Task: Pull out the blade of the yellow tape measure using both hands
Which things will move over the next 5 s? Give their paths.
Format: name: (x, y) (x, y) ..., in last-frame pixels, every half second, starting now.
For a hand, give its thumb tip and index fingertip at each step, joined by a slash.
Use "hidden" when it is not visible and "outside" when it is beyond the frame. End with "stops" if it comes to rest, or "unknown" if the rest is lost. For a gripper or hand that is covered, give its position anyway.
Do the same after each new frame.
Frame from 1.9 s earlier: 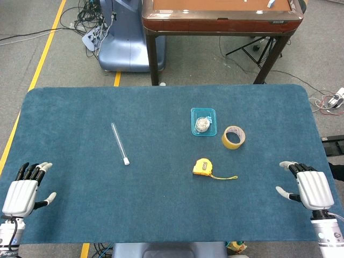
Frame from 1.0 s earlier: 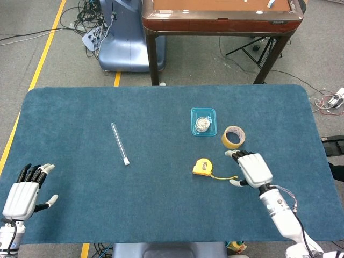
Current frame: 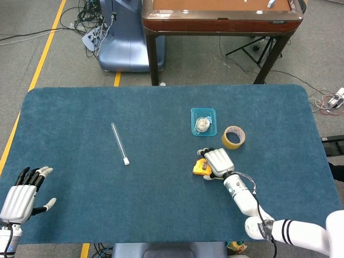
yellow tape measure: (203, 168) (203, 168) (203, 168) (202, 168) (195, 168) (170, 162) (154, 158) (145, 156) (135, 155) (128, 155) (125, 157)
left robot hand: (55, 199)/(52, 169) (55, 200)/(53, 170) (57, 200)/(54, 170) (58, 200)/(56, 170) (64, 193)/(62, 163) (84, 179)/(80, 146) (97, 176)/(91, 142) (108, 172)/(100, 140) (117, 167)/(106, 136) (122, 164)/(110, 134) (121, 164)/(110, 134)
right robot hand: (204, 177)/(198, 153) (205, 176)/(199, 152) (204, 177)/(197, 154) (202, 177)/(198, 157) (195, 178)/(190, 158) (171, 171)/(164, 152) (156, 167)/(148, 148) (146, 165)/(140, 146) (135, 164)/(131, 145) (127, 164)/(125, 145) (125, 167)/(121, 148)

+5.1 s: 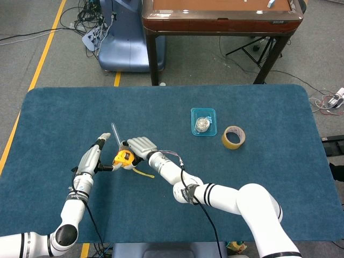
yellow tape measure: (124, 158) (124, 157) (126, 157) (127, 158) (128, 158) (130, 157) (132, 155) (136, 152) (143, 150) (162, 149) (185, 150)
left robot hand: (121, 164)/(110, 134) (119, 164)/(107, 134) (118, 163)/(105, 133) (116, 160)/(102, 132) (111, 158)/(97, 131) (109, 156)/(99, 134) (107, 153)/(104, 143) (107, 151)/(106, 149) (109, 150)/(107, 148) (108, 147)/(107, 144) (99, 145)/(98, 142)
right robot hand: (124, 167)/(120, 148) (124, 167)/(120, 148) (126, 167)/(122, 148) (127, 167)/(124, 148) (130, 167)/(125, 148) (131, 165)/(127, 147) (133, 163)/(129, 145) (136, 160)/(133, 143) (143, 158)/(139, 141) (163, 157)/(158, 139) (185, 160)/(181, 141)

